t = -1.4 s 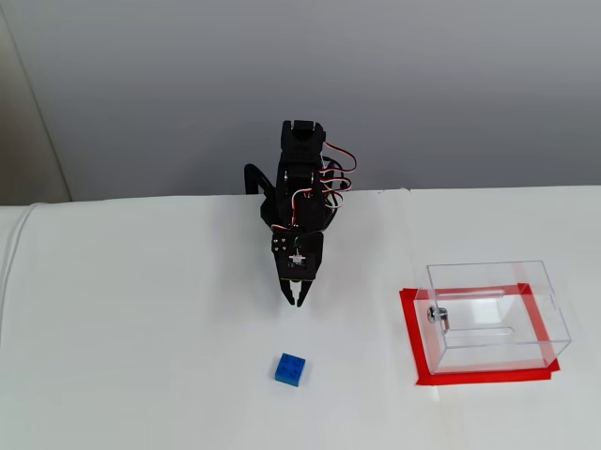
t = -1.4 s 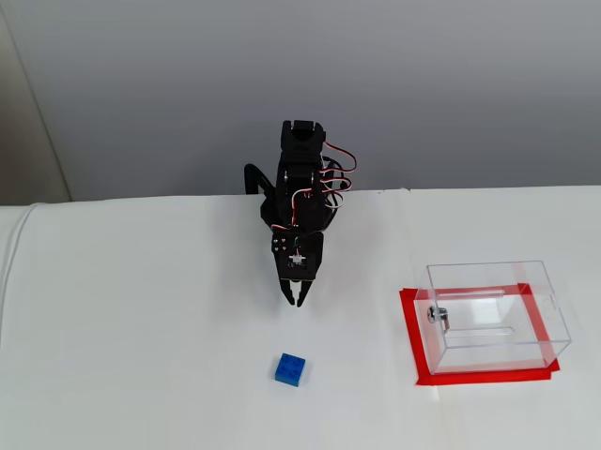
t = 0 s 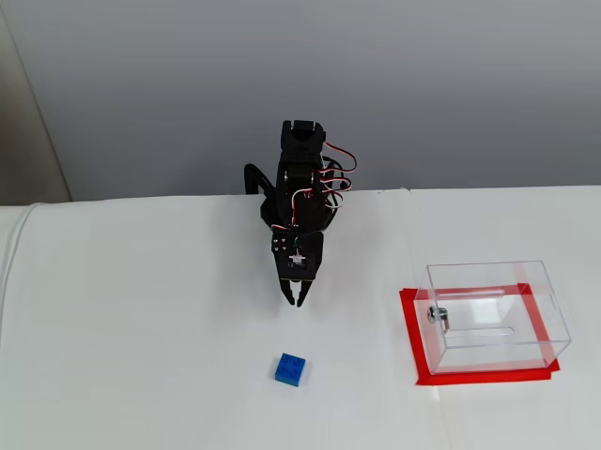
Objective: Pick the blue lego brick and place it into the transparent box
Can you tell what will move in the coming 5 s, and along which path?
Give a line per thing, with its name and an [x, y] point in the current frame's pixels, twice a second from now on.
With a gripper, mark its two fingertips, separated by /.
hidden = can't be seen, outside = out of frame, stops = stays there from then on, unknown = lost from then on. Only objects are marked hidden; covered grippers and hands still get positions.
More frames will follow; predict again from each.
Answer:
black gripper: [293, 304]/[299, 306] [293, 304]/[299, 306] [293, 304]/[299, 306] [293, 304]/[299, 306] [293, 304]/[299, 306] [293, 304]/[299, 306] [295, 304]/[301, 306] [300, 300]/[306, 302] [303, 303]/[310, 304] [303, 311]/[309, 313] [285, 320]/[292, 323]

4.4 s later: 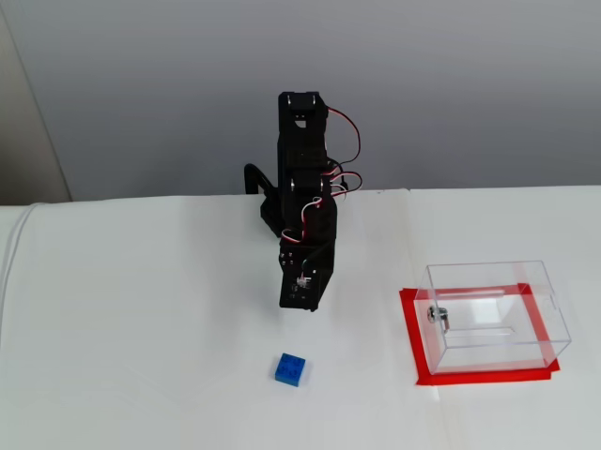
blue lego brick: [290, 369] [290, 369] [290, 369] [290, 369] [290, 369] [290, 369] [290, 369] hidden hidden [304, 337] [353, 314]
black gripper: [306, 308]/[313, 310] [288, 321]/[295, 323] [272, 320]/[281, 323] [267, 334]/[288, 337] [262, 348]/[295, 352] [259, 360]/[301, 364] [264, 365]/[306, 368] [273, 367]/[307, 370] [277, 368]/[306, 370] [286, 336]/[321, 336] [334, 316]/[368, 309]

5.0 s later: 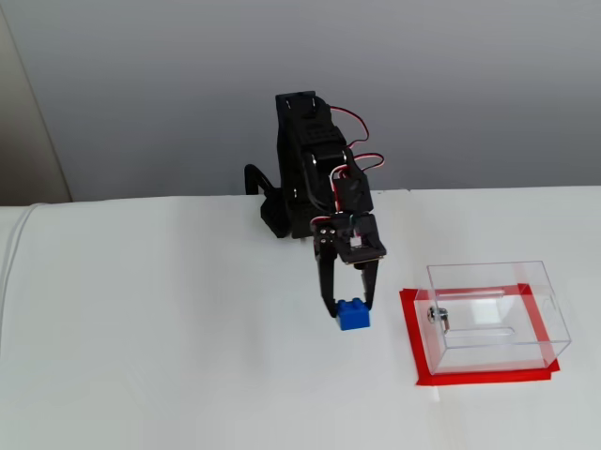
blue lego brick: [353, 314] [452, 270] [489, 264] [505, 280] [503, 308] [501, 336] [500, 347] stops
black gripper: [334, 316]/[368, 309] [438, 276]/[461, 260] [479, 274]/[496, 254] [495, 289]/[512, 269] [478, 282]/[491, 269] [462, 275]/[470, 268] [418, 280]/[425, 277] [356, 292]/[364, 292] [316, 302]/[323, 303] [307, 305]/[314, 307] [301, 306]/[308, 308]

